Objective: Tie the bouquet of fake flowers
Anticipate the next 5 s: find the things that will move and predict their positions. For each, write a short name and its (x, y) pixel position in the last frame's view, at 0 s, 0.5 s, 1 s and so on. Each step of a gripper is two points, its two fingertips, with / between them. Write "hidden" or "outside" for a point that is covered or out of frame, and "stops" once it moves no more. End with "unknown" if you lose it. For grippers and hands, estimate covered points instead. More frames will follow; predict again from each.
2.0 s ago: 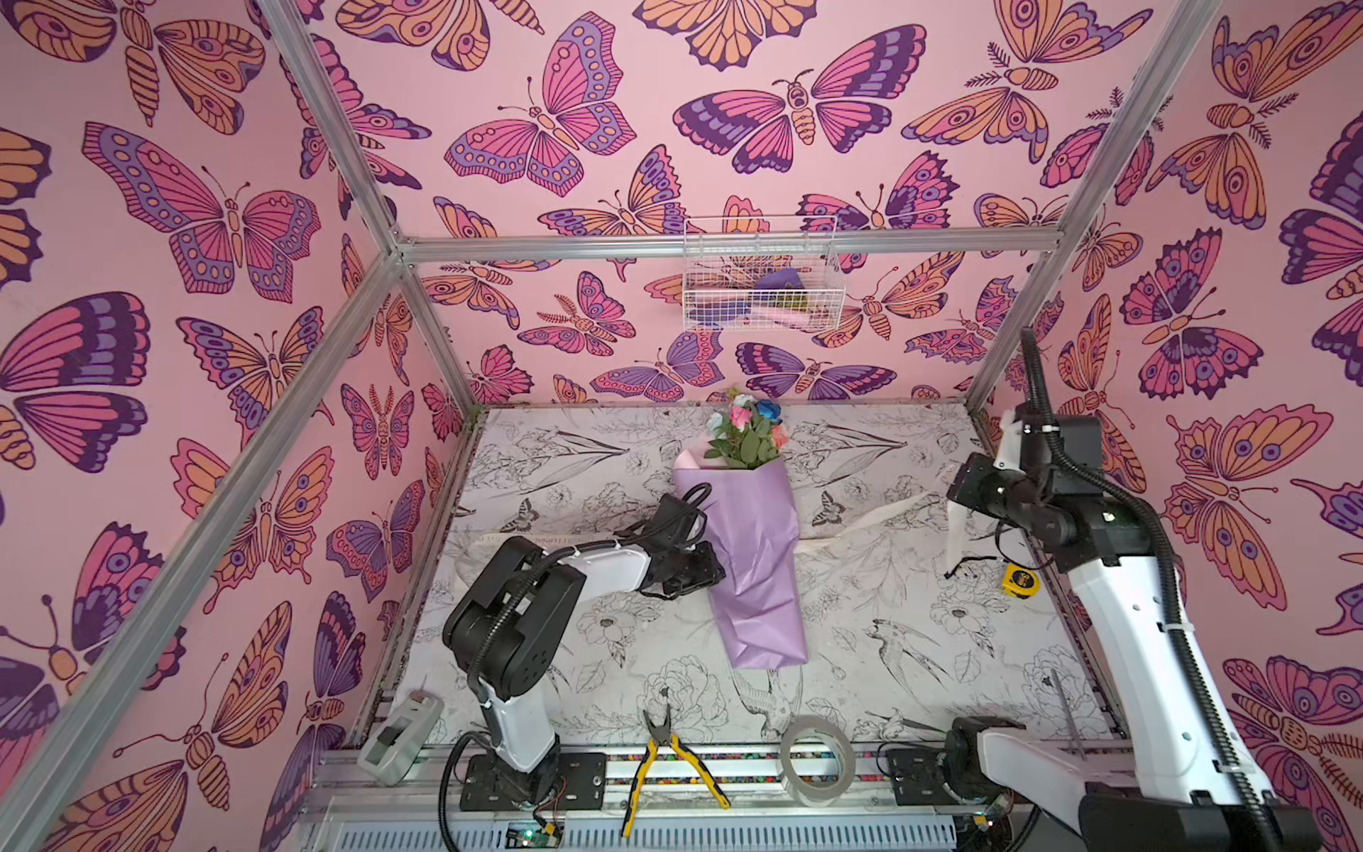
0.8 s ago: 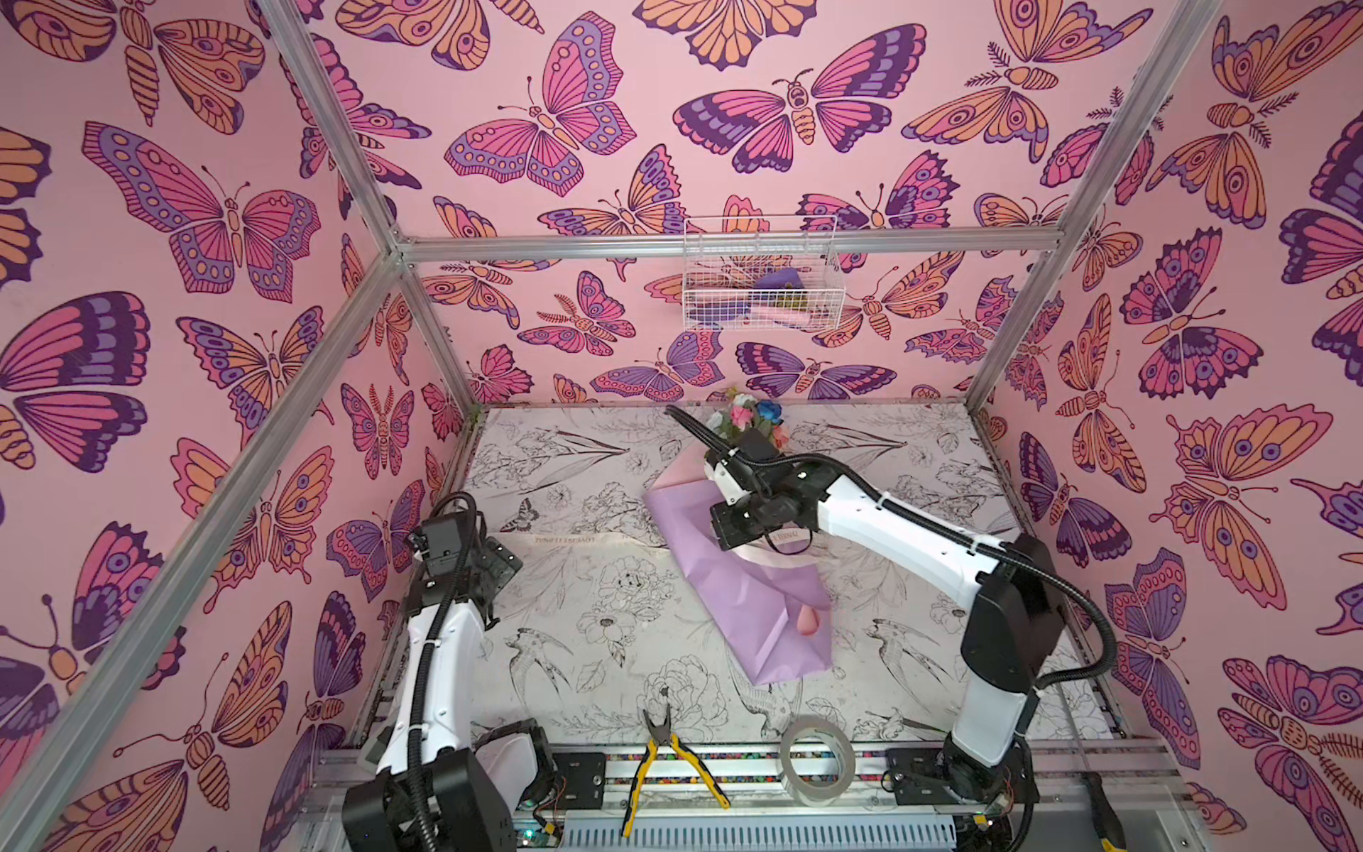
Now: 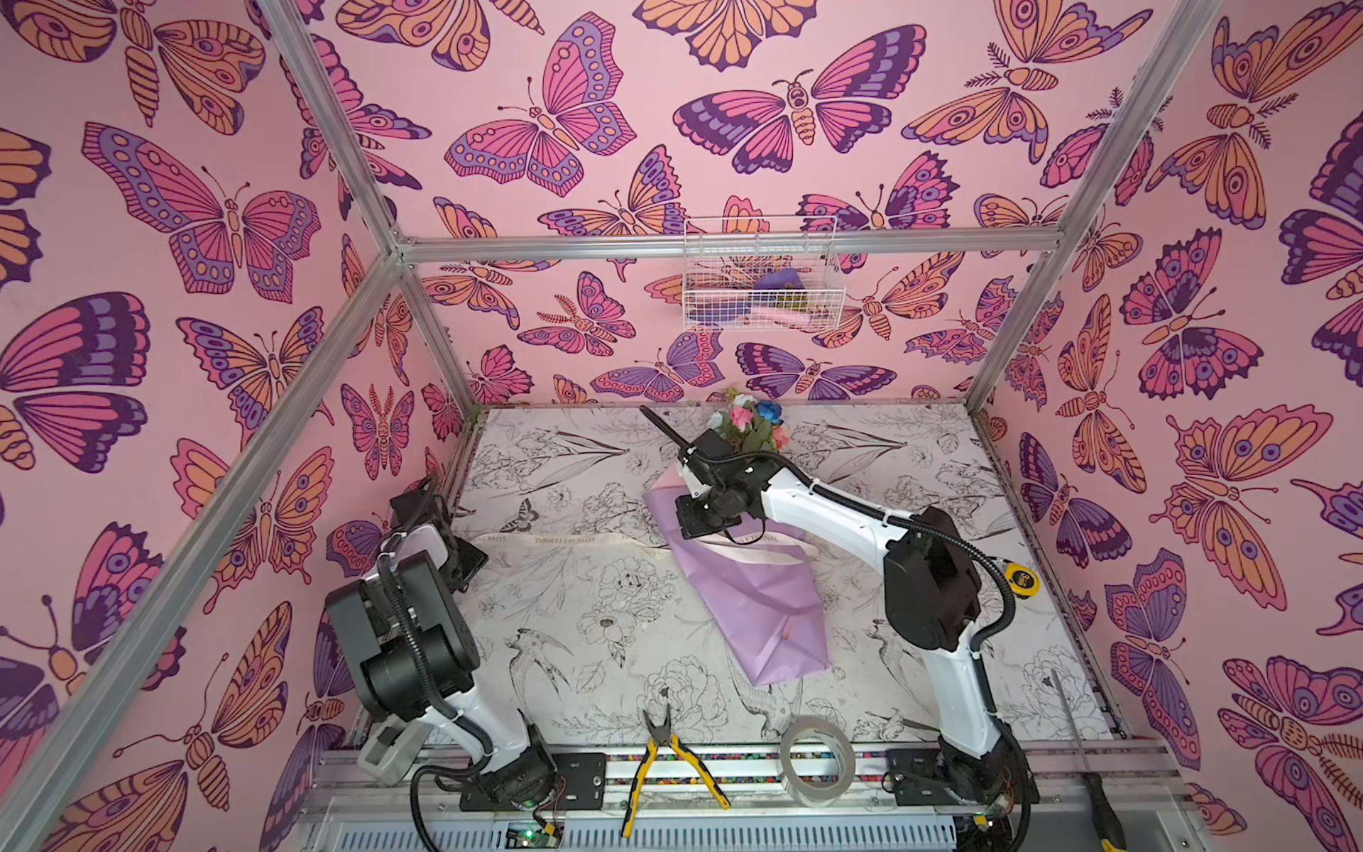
cream ribbon: (669, 541) (692, 543) (716, 544) (733, 549) (741, 557) (749, 558) (759, 552) (764, 574) (766, 594) (765, 597) (763, 583)
robot's left gripper: (446, 599)/(473, 568) (480, 567)/(481, 566) (587, 494)/(587, 494) (766, 517)/(767, 517) (802, 528)/(803, 528) (783, 563)/(784, 563) (753, 603)/(753, 603) (751, 600)/(751, 600) (752, 598)/(753, 598) (751, 598)/(752, 598) (767, 557)/(767, 557)
robot's right gripper: (682, 521)/(682, 521) (680, 526)/(680, 526) (695, 513)/(695, 513) (699, 518)/(699, 518) (704, 518)/(704, 518) (729, 508)/(729, 508) (789, 491)/(789, 491) (831, 573)/(831, 573) (785, 629)/(785, 629) (791, 628)/(791, 628) (809, 522)/(809, 522)

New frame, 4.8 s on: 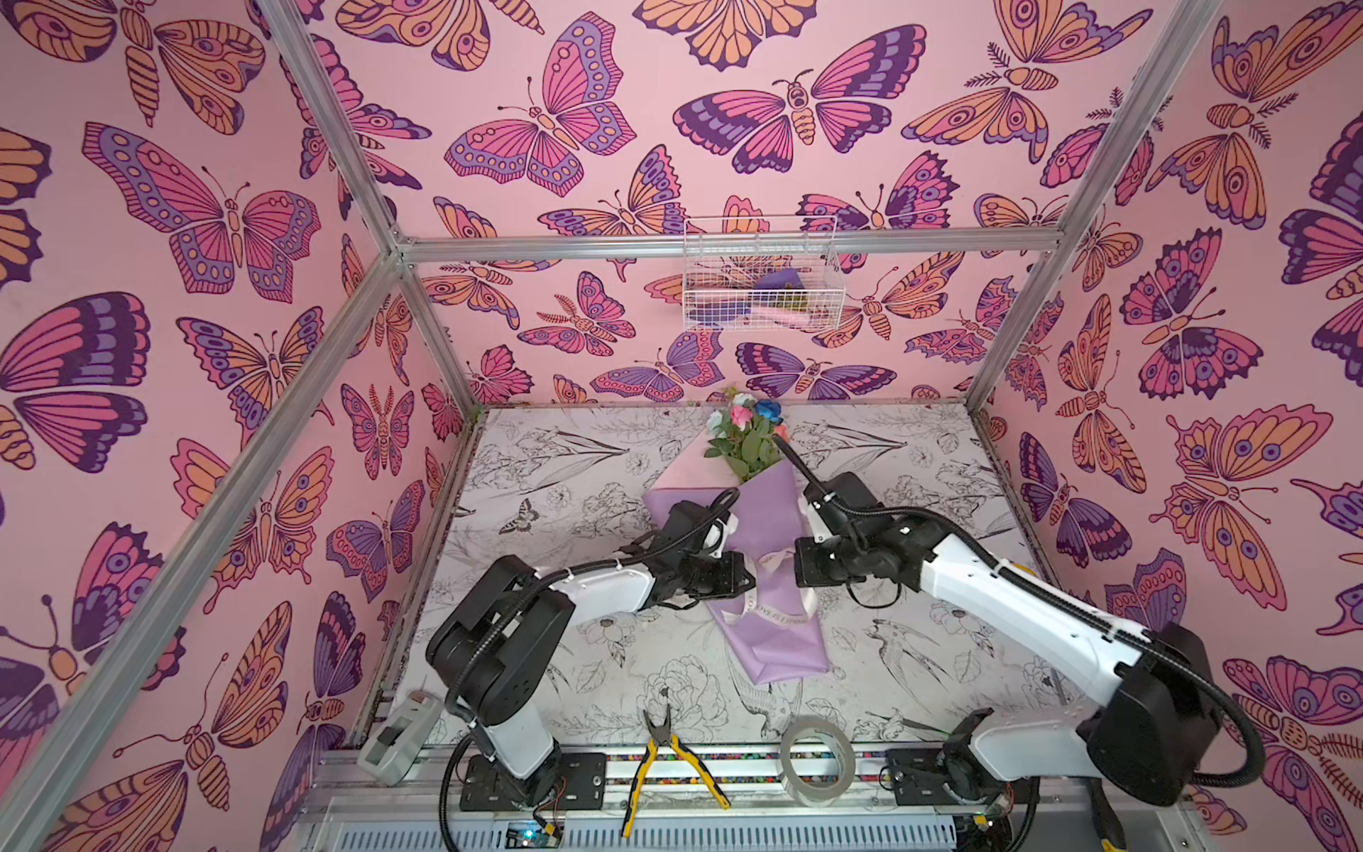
cream ribbon: (767, 588) (759, 578) (751, 568) (741, 569) (737, 571) (735, 572) (733, 573) (713, 564) stops
robot's left gripper: (755, 583)/(756, 583) (780, 558)/(781, 558) (797, 565)/(798, 566) (799, 578)/(799, 579) (798, 579)/(798, 579) (793, 578)/(794, 579) (768, 551)/(769, 551) (750, 518)/(750, 518) stops
robot's right gripper: (797, 565)/(797, 565) (785, 461)/(785, 461) (696, 462)/(696, 462) (625, 532)/(627, 531) (637, 530)/(657, 527) (675, 478)/(697, 477) (826, 461)/(862, 463) (774, 573)/(804, 552) (696, 601)/(711, 570) (677, 587)/(686, 556) (669, 562)/(669, 560)

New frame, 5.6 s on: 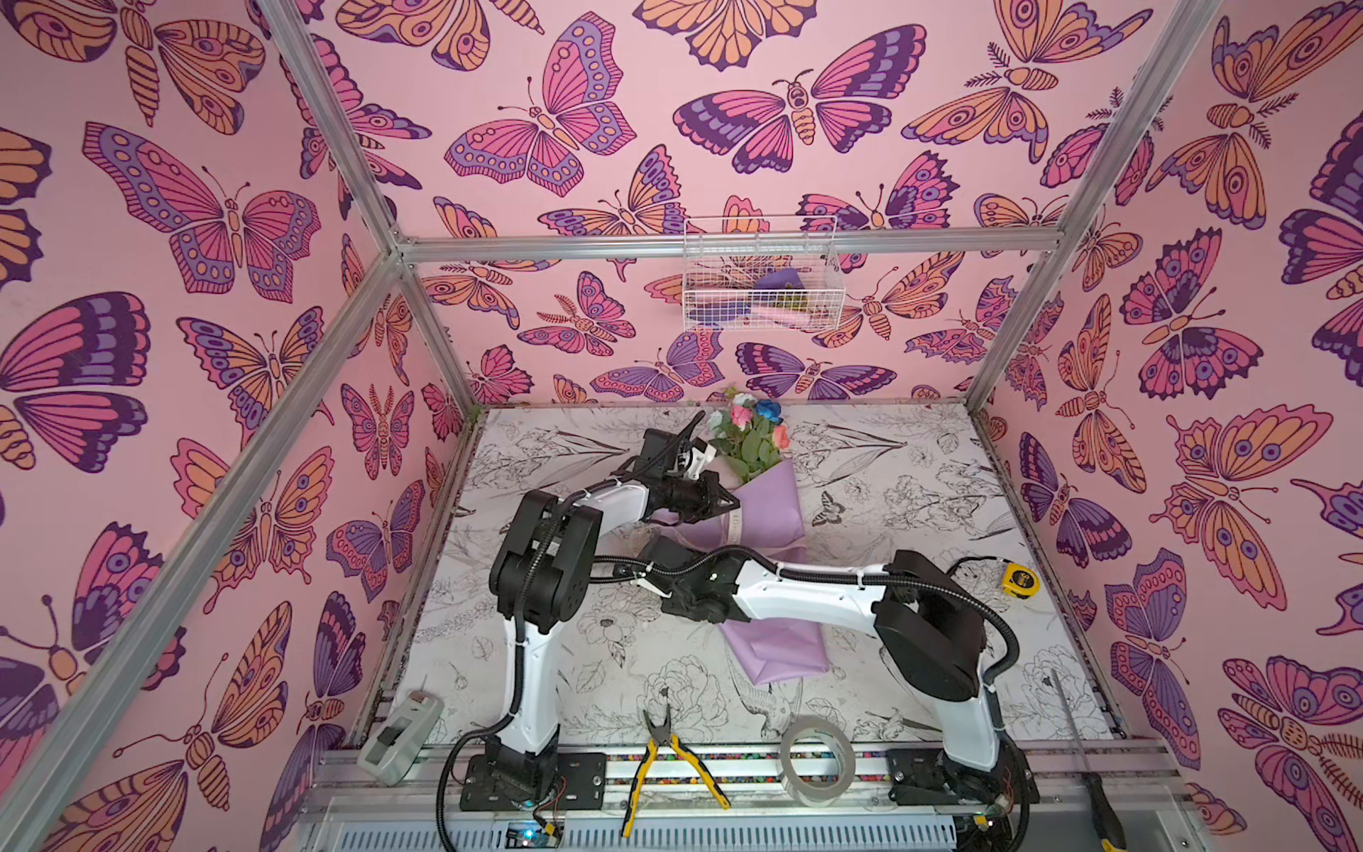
cream ribbon: (713, 560) (713, 560) (713, 560) (713, 560) (713, 560) (713, 562) (722, 566) (739, 587) (731, 604) stops
robot's left gripper: (742, 505)/(742, 505) (740, 508)/(740, 508) (740, 508)/(740, 508) (740, 509)/(740, 508) (740, 509)/(741, 508) (737, 505)/(737, 505) (716, 542)/(717, 542) (688, 626)/(688, 626) (648, 605)/(679, 597) (715, 552)/(741, 560) (733, 563)/(737, 565)
robot's right gripper: (673, 577)/(677, 561) (667, 582)/(673, 557) (670, 562)/(675, 545) (665, 554)/(665, 554) (660, 568)/(660, 567) (714, 563)/(714, 563) (796, 562)/(796, 562) (800, 583)/(800, 583) (794, 593)/(794, 593) stops

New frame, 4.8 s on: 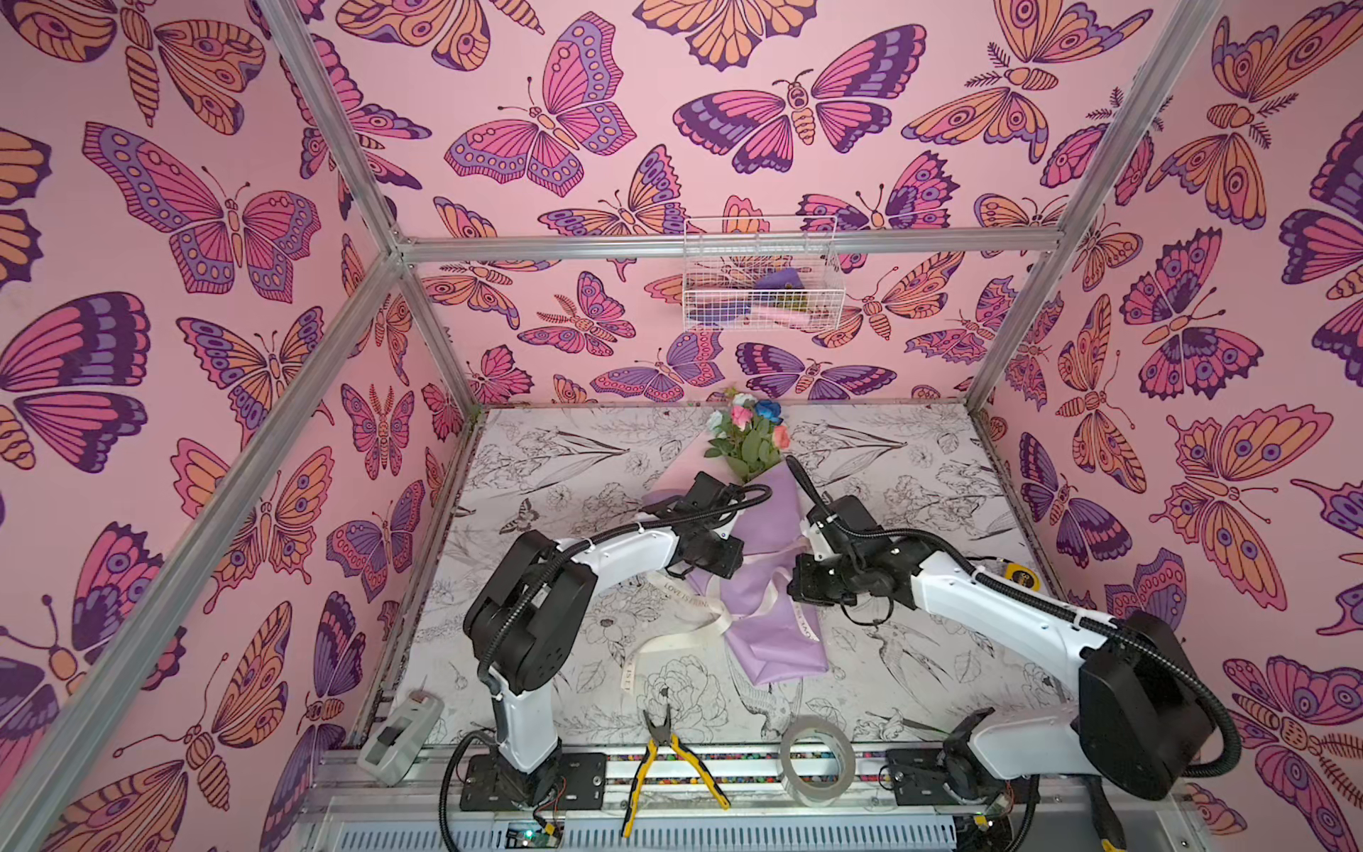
cream ribbon: (728, 607) (728, 607) (722, 605) (720, 603) (724, 602) (727, 599) (728, 594) (722, 596) (724, 588) (745, 564) (747, 560)
robot's left gripper: (725, 556)/(743, 563) (738, 562)/(739, 562) (756, 558)/(757, 558) (762, 565)/(763, 565) (772, 575)/(779, 577) (748, 586)/(776, 596) (698, 615)/(732, 624) (700, 637)/(732, 644) (720, 636)/(721, 637) (735, 599)/(736, 599) (735, 600)/(736, 600)
robot's right gripper: (789, 587)/(789, 587) (783, 588)/(783, 588) (771, 574)/(771, 574) (764, 544)/(778, 550) (813, 546)/(827, 550) (797, 532)/(809, 534) (753, 557)/(774, 560) (731, 557)/(751, 560) (735, 547)/(735, 547) (776, 497)/(776, 497) (836, 495)/(836, 495)

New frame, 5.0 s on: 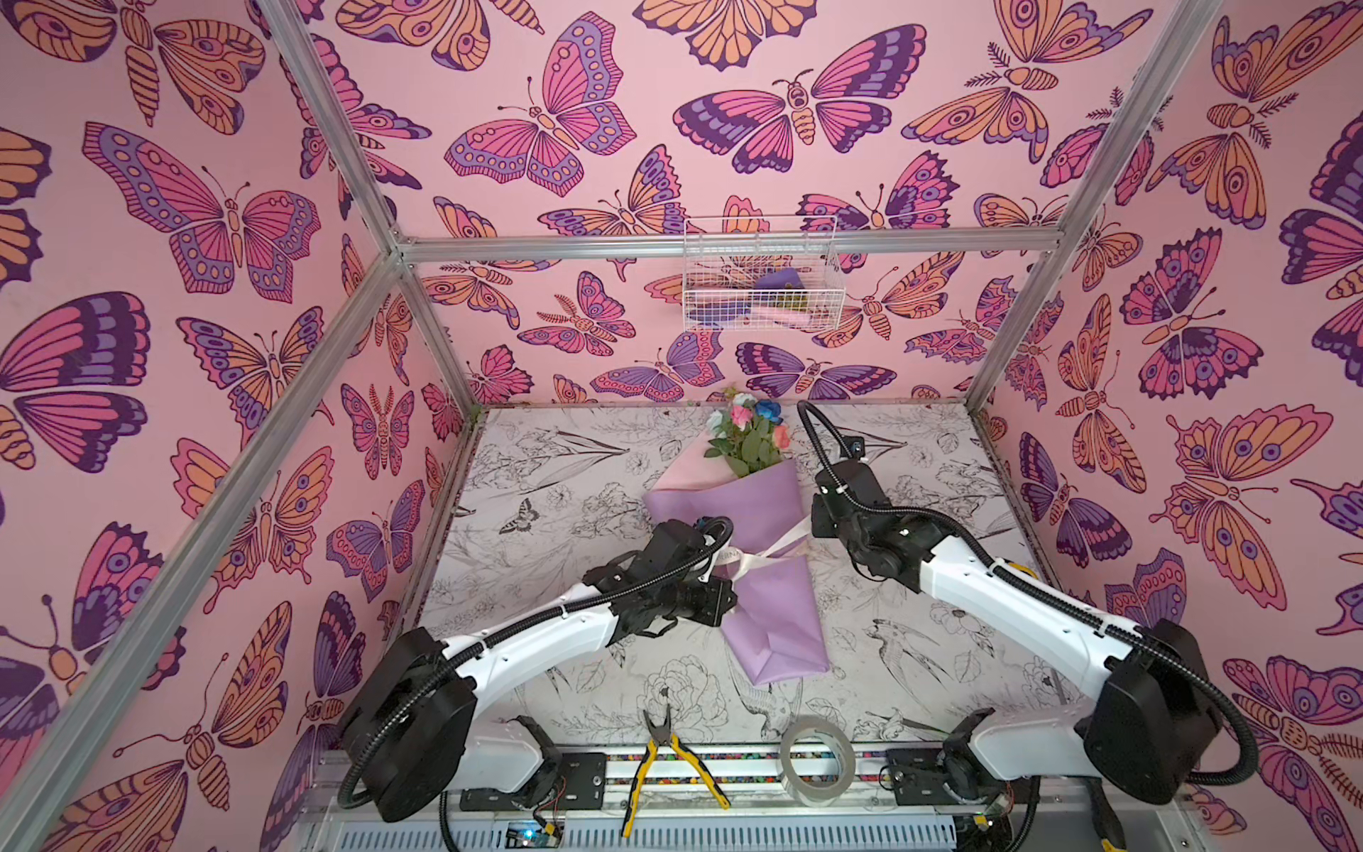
robot's left gripper: (735, 600)/(736, 600) (683, 618)/(684, 618) (653, 629)/(654, 628) (630, 624)/(631, 623) (603, 623)/(604, 622) (589, 614)/(589, 613) (548, 598)/(548, 597) (517, 599)/(517, 598) (500, 609)/(499, 608) (501, 562)/(502, 561) (545, 560)/(566, 530)
robot's right gripper: (836, 495)/(836, 495) (838, 517)/(838, 517) (844, 521)/(844, 521) (877, 525)/(877, 525) (900, 524)/(900, 524) (917, 524)/(918, 524) (941, 526)/(941, 526) (950, 535)/(950, 535) (964, 545)/(964, 545) (963, 522)/(963, 522) (940, 494)/(940, 494)

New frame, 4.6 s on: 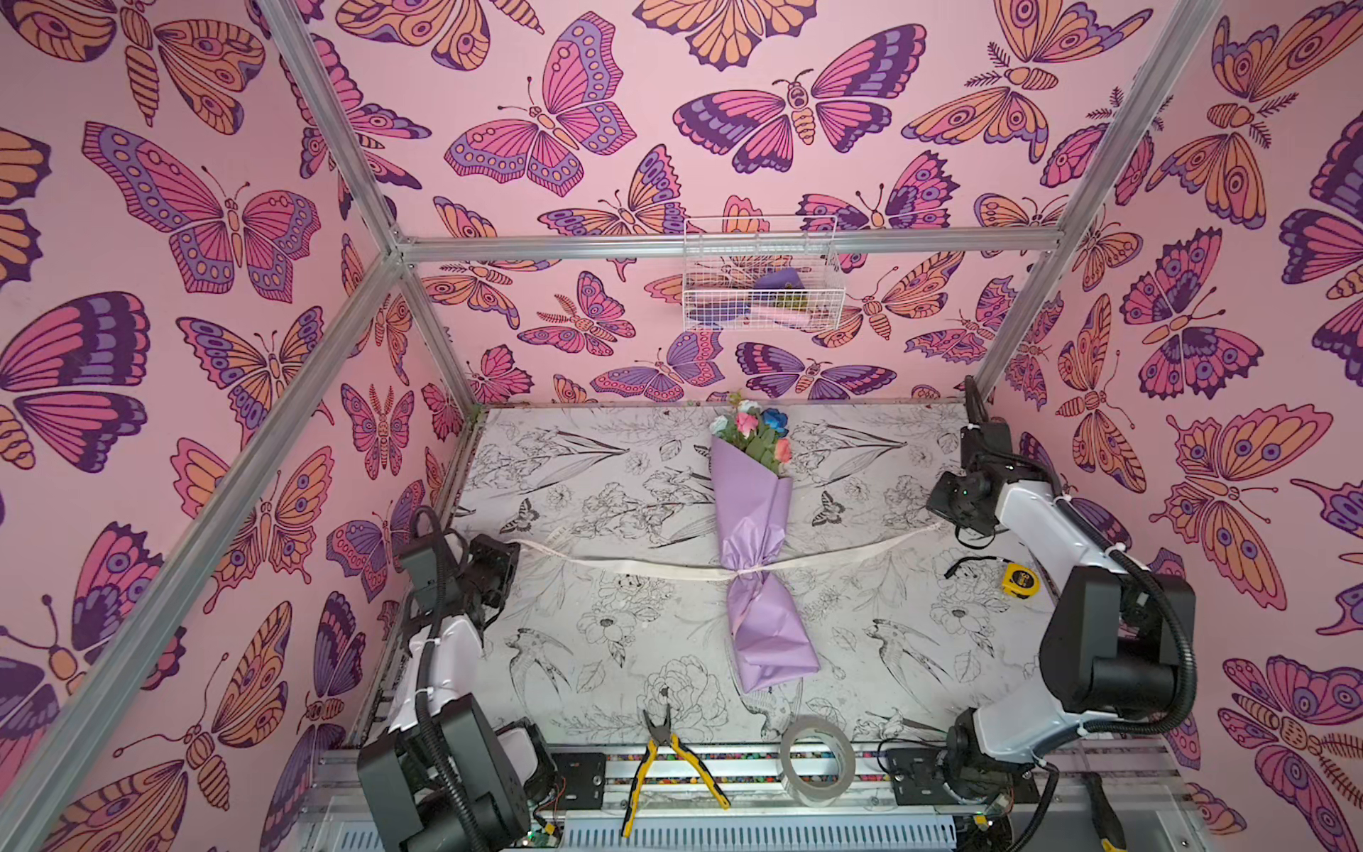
robot's left gripper: (516, 547)/(516, 547) (553, 546)/(581, 520) (637, 530)/(668, 545) (657, 533)/(680, 563) (669, 556)/(684, 590) (681, 569)/(691, 603) (680, 570)/(686, 589) (673, 567)/(675, 573) (694, 556)/(694, 557) (758, 552)/(758, 553) (783, 566)/(783, 567)
robot's right gripper: (953, 509)/(953, 509) (939, 498)/(939, 498) (932, 508)/(932, 508) (930, 509)/(930, 509) (933, 505)/(933, 505) (935, 507)/(935, 507) (938, 507)/(938, 507) (942, 509)/(942, 509) (941, 495)/(941, 495) (845, 431)/(845, 431) (708, 459)/(708, 459)

